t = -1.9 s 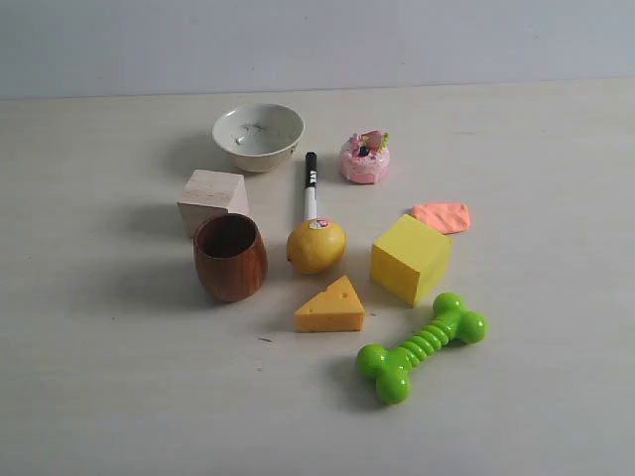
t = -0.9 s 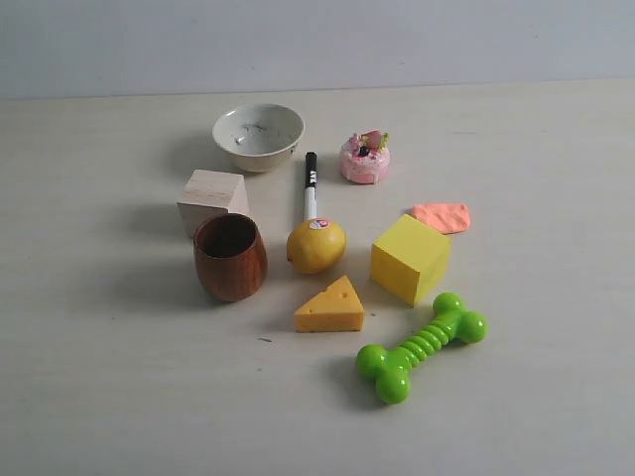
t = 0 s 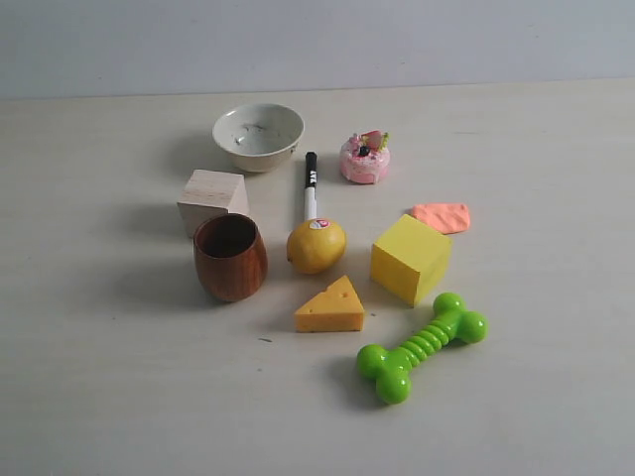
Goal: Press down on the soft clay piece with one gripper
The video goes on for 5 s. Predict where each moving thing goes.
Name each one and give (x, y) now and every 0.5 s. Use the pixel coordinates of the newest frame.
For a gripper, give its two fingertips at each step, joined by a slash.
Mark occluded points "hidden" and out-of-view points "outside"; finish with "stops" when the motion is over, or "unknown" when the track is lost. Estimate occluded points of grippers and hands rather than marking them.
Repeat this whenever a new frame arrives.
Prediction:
robot's right gripper: outside (591, 7)/(592, 7) (506, 136)/(507, 135) (468, 109)/(469, 109) (441, 200)/(442, 200) (457, 206)/(457, 206) (434, 209)/(434, 209) (441, 201)/(441, 201) (441, 209)/(442, 209) (438, 217)/(439, 217) (438, 226)/(439, 226)

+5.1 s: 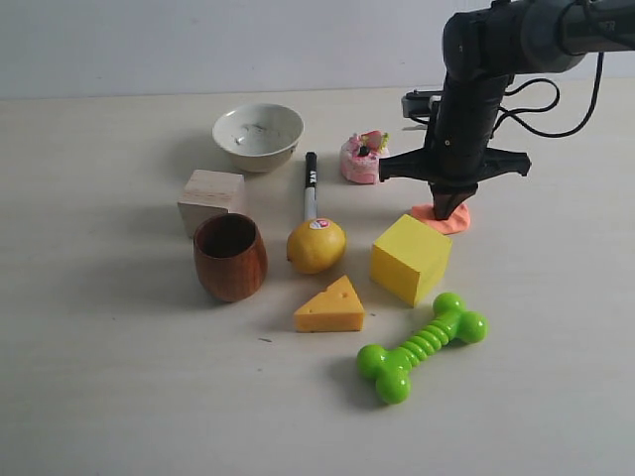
flat salmon-pink clay piece: (440, 218) (440, 218) (438, 218) (433, 217) (431, 216) (431, 214) (434, 202) (437, 212) stops
robot's right gripper: (438, 229)/(439, 229) (438, 230)/(439, 230) (434, 224)/(440, 224) (418, 215)/(437, 214) (416, 214)/(438, 214) (417, 214)/(438, 214) (426, 198)/(432, 198) (430, 210)/(431, 210) (419, 213)/(442, 211) (426, 211)/(429, 211) (424, 195)/(430, 194)

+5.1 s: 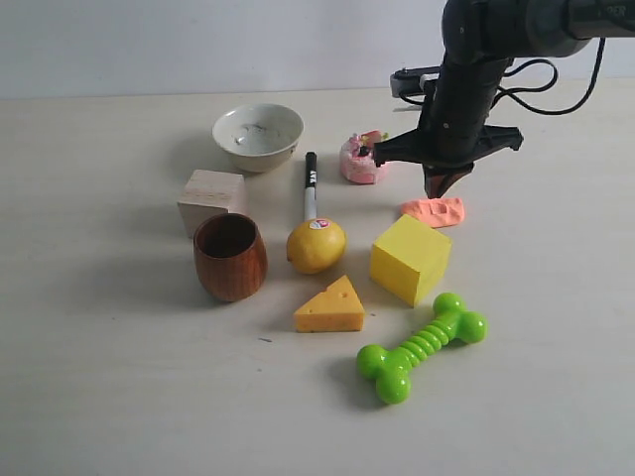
robot's right gripper: (430, 193)/(433, 192) (457, 139)/(458, 139) outside outside outside outside outside stops

